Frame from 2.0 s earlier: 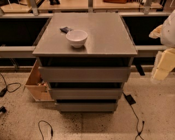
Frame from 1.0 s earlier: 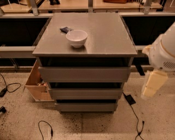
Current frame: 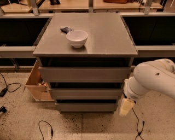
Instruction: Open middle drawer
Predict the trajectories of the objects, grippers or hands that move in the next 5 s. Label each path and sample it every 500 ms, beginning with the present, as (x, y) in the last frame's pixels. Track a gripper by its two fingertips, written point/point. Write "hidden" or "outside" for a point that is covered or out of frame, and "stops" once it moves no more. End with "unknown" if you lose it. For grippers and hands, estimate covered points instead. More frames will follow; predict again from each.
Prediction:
gray drawer: (86, 92) (86, 92) (86, 92) (86, 92) (86, 92) (86, 92) (86, 92) (86, 93) (86, 94) (86, 95) (86, 97)
robot gripper: (122, 115)/(126, 84) (122, 115)/(125, 85) (115, 116)/(117, 90) (109, 116)/(110, 94) (106, 114)/(107, 93) (104, 111)/(105, 92) (102, 109)/(104, 91) (104, 104)/(105, 93) (106, 100)/(107, 94) (107, 102)/(108, 96) (108, 104)/(109, 99)

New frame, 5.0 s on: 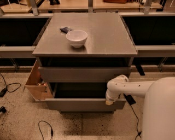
gray drawer: (86, 97) (86, 97) (86, 99) (86, 101) (86, 103) (86, 105) (86, 107) (85, 109) stops
robot gripper: (108, 104)/(109, 99) (108, 105)/(109, 100) (109, 109)/(110, 103) (111, 113)/(111, 107) (112, 118)/(112, 111) (114, 123)/(114, 116) (115, 127)/(116, 120) (116, 132)/(117, 124) (117, 135)/(118, 127) (117, 135)/(118, 126) (122, 130)/(120, 117)

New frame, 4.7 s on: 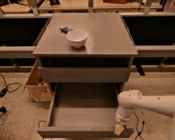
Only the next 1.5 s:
robot gripper: (117, 135)/(118, 126) (124, 128)/(122, 112) (131, 122)/(125, 98) (135, 118)/(128, 89)

